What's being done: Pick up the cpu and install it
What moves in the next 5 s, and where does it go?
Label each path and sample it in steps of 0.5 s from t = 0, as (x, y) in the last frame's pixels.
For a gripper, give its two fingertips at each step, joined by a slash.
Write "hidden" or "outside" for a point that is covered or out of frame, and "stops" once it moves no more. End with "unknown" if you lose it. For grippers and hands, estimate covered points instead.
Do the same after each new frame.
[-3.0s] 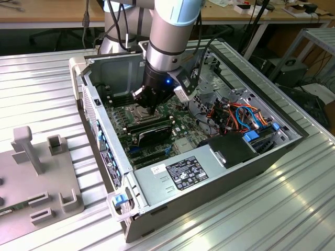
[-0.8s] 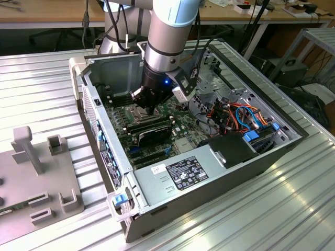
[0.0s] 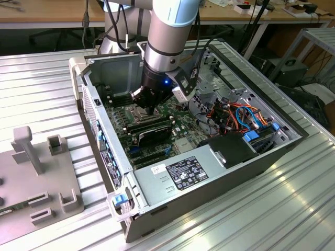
metal CPU socket lever: (151, 115) (150, 115) (149, 116) (148, 117) (147, 118) stops
gripper: (150, 115)/(150, 115) (149, 116)/(149, 116) (148, 117)/(148, 117) (147, 118)/(147, 118) (145, 120)/(145, 120) (144, 121)/(144, 121) (143, 122)/(143, 122) (142, 122)/(142, 122) (141, 122)/(141, 122) (139, 123)/(139, 123) (138, 123)/(138, 123)

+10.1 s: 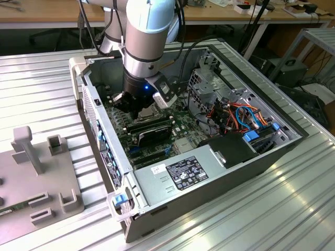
gripper: (135, 120)/(135, 120) (136, 119)/(136, 119) (139, 118)/(139, 118) (141, 117)/(141, 117) (142, 117)/(142, 117) (142, 117)/(142, 117) (144, 116)/(144, 117) (147, 116)/(147, 116) (147, 115)/(147, 115) (146, 114)/(146, 114) (145, 112)/(145, 112)

